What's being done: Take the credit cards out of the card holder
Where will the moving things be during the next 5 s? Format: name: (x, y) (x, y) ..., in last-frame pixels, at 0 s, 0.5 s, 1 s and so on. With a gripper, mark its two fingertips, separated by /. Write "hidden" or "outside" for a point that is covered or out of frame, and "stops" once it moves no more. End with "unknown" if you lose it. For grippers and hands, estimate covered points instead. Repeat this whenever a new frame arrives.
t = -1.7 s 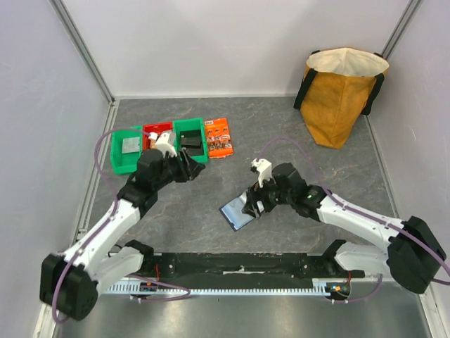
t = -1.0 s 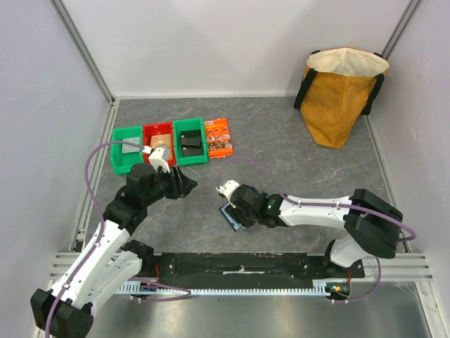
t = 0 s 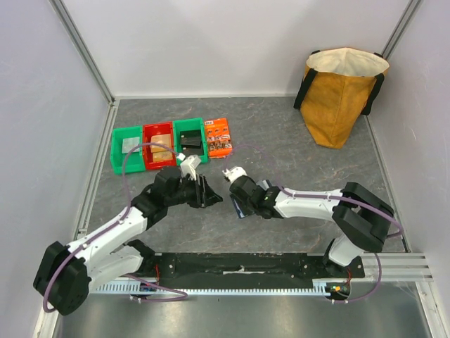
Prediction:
blue card holder: (254, 199) (258, 197) (258, 196) (258, 197) (259, 197) (264, 191) (263, 193) (257, 194) (253, 196) (250, 196) (240, 205)
silver VIP card: hidden (251, 201) (251, 201) (251, 201) (251, 200) (262, 198) (259, 198) (251, 199) (245, 198) (241, 197) (232, 208)
robot's left gripper: (215, 198)/(222, 199) (236, 200)/(238, 200) (242, 202)/(242, 202) (240, 205)/(240, 205) (239, 205)/(239, 205) (238, 205)/(238, 205) (240, 199)/(240, 199) (233, 201)/(233, 201) (232, 203)/(232, 203) (235, 199)/(235, 199) (225, 213)/(225, 213)
robot's right gripper: (244, 204)/(244, 204) (253, 198)/(261, 195) (250, 204)/(263, 197) (252, 203)/(263, 198) (266, 196)/(277, 192) (278, 184)/(291, 182) (263, 194)/(277, 189) (244, 208)/(257, 203) (240, 202)/(255, 196) (238, 200)/(253, 194) (227, 212)/(239, 203)

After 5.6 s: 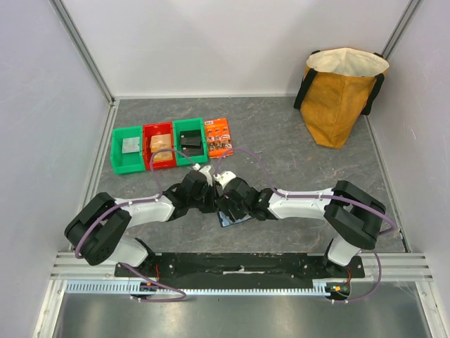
silver VIP card: (229, 211) (229, 211) (229, 210) (230, 210) (230, 210) (230, 210) (231, 209) (231, 209) (232, 208) (236, 205) (237, 204)
robot's right gripper: (227, 215)/(239, 205) (234, 208)/(240, 204) (238, 206)/(243, 202) (246, 197)/(254, 193) (255, 186)/(264, 181) (233, 193)/(240, 189) (238, 197)/(242, 196) (234, 201)/(237, 200) (236, 202)/(236, 202) (241, 200)/(241, 200) (238, 201)/(239, 201)

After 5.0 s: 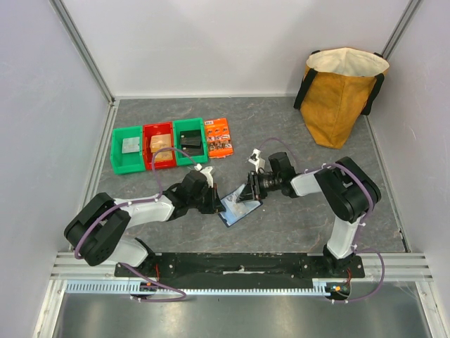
silver VIP card: (236, 205) (247, 198) (249, 182) (248, 172) (242, 171) (236, 172) (229, 177) (227, 193) (227, 183) (227, 170) (225, 168)
robot's left gripper: (225, 209)/(225, 209) (225, 210)/(225, 210) (221, 201)/(228, 201) (229, 180)/(235, 180) (238, 181)/(240, 181) (231, 179)/(231, 179) (222, 186)/(222, 186) (219, 199)/(219, 199) (206, 183)/(214, 195) (207, 179)/(215, 183) (215, 172)/(218, 173)
robot's right gripper: (238, 201)/(240, 201) (251, 193)/(251, 193) (260, 171)/(260, 171) (253, 172)/(253, 172) (249, 170)/(249, 170) (246, 169)/(252, 168) (237, 177)/(243, 159) (235, 193)/(234, 185) (233, 188)/(233, 188) (234, 174)/(234, 174) (231, 174)/(231, 174)

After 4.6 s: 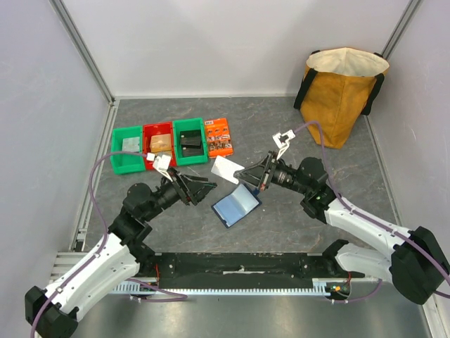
silver VIP card: (227, 169) (224, 168) (222, 170) (194, 157) (148, 153) (125, 141) (127, 140) (131, 144) (130, 145) hidden (130, 145)
robot's left gripper: (208, 178)/(215, 182) (216, 172)/(218, 173) (216, 168)/(216, 168) (187, 156)/(187, 156) (141, 155)/(141, 155) (118, 141)/(118, 141) (125, 138)/(125, 138) (129, 145)/(133, 139) (118, 146)/(126, 139) (125, 137)/(143, 130) (122, 167)/(144, 162)
robot's right gripper: (234, 174)/(234, 174) (231, 174)/(231, 174) (229, 175)/(229, 175) (242, 169)/(251, 165) (249, 178)/(262, 171) (246, 187)/(258, 176) (246, 190)/(257, 177) (245, 189)/(257, 176) (249, 189)/(261, 176) (291, 163)/(316, 159) (331, 160)/(359, 166)

